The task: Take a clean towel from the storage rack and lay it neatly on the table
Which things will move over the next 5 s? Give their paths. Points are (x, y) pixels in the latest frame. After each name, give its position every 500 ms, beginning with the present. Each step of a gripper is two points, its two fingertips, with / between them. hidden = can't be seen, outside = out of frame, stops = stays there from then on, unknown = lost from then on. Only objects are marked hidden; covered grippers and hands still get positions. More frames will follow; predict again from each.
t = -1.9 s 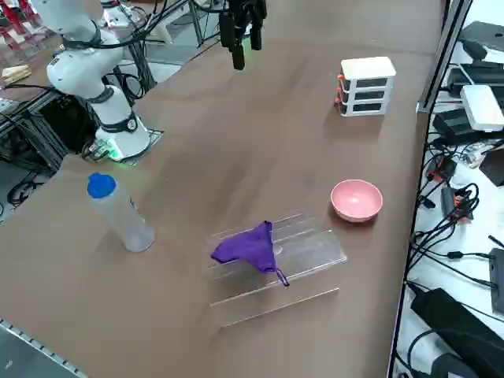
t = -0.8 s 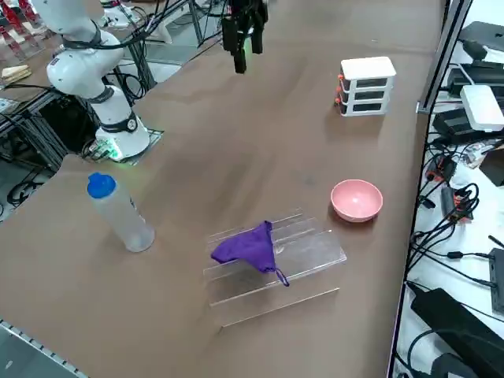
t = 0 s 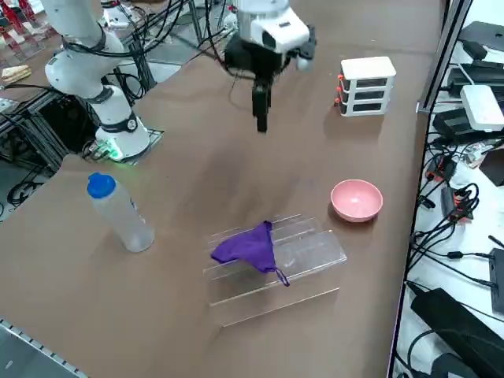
purple towel: (250, 248) (250, 248) (250, 248) (250, 248) (250, 248) (250, 248) (250, 248) (251, 247) (251, 245) (250, 232) (248, 216)
gripper: (262, 130)/(267, 106) (274, 184)/(271, 154) (272, 254)/(270, 221) (270, 278)/(267, 244) (267, 285)/(267, 250) (273, 281)/(273, 250) (274, 281)/(273, 253) (275, 275)/(275, 260) (277, 267)/(277, 265) (275, 238)/(275, 237) (256, 182)/(256, 181)

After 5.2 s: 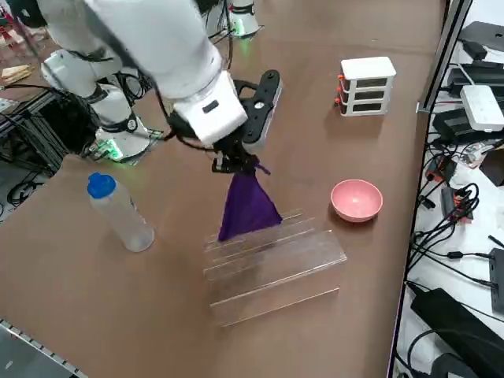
purple towel: (247, 207) (245, 190) (243, 172) (251, 168) (258, 163) (264, 159) (266, 156) (269, 154) stops
gripper: (252, 168)/(253, 167) (246, 149)/(246, 148) (251, 148)/(252, 147) (259, 161)/(260, 160) (260, 139)/(261, 138) (268, 126)/(268, 126) (280, 126)/(281, 126) (281, 129)/(287, 122) (283, 124)/(297, 109) (265, 125)/(276, 112) (271, 119)/(279, 107)

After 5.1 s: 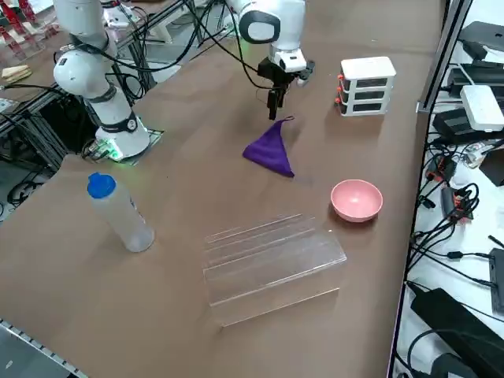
gripper: (272, 119)/(279, 107) (271, 128)/(276, 118) (279, 126)/(283, 116) (281, 132)/(285, 122) (280, 133)/(284, 123) (280, 131)/(285, 121) (278, 131)/(283, 122) (277, 134)/(281, 125) (277, 132)/(282, 123) (276, 133)/(281, 124) (274, 135)/(279, 127)

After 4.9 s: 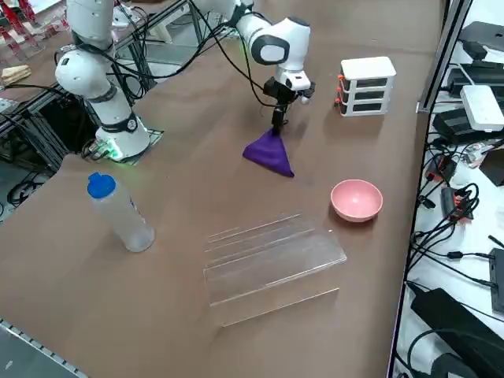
purple towel: (270, 153) (270, 153) (270, 153) (270, 153) (270, 153) (270, 153) (270, 153) (270, 153) (270, 153) (268, 159) (265, 165)
gripper: (274, 135)/(279, 126) (276, 134)/(280, 126) (278, 132)/(281, 126) (274, 133)/(277, 128) (274, 132)/(277, 127) (272, 131)/(274, 128) (273, 129)/(273, 129) (271, 123)/(271, 123) (262, 143)/(262, 143) (245, 164)/(245, 163) (230, 177)/(231, 176)

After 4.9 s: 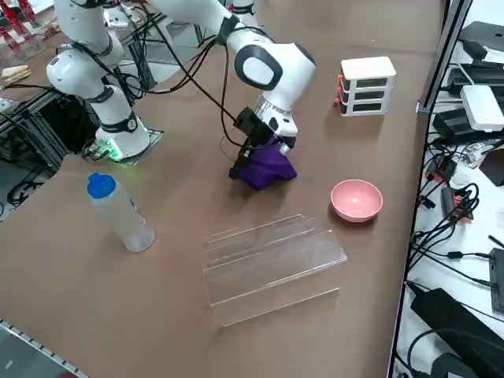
gripper: (232, 175)/(233, 174) (227, 181)/(229, 177) (231, 183)/(238, 169) (252, 165)/(268, 152) (271, 166)/(289, 158) (278, 169)/(293, 164) (282, 171)/(296, 166) (283, 170)/(297, 166) (281, 169)/(295, 165) (278, 169)/(290, 165) (278, 169)/(288, 166)

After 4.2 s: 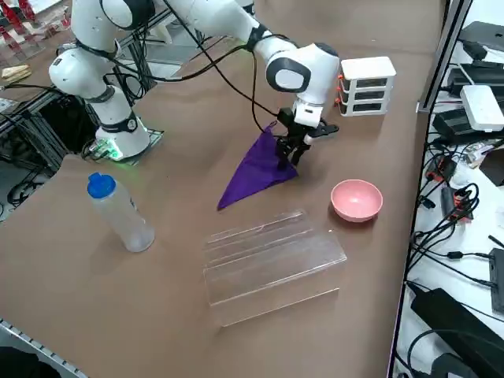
purple towel: (258, 169) (258, 169) (258, 169) (258, 169) (258, 169) (258, 169) (255, 168) (250, 167) (245, 167) (240, 168) (238, 168)
gripper: (280, 169)/(293, 165) (277, 169)/(289, 165) (280, 169)/(285, 167) (282, 169)/(282, 169) (276, 168)/(276, 168) (256, 160)/(257, 160) (235, 154)/(236, 154) (208, 145)/(209, 146) (199, 143)/(200, 143) (192, 142)/(204, 146) (196, 128)/(219, 129)

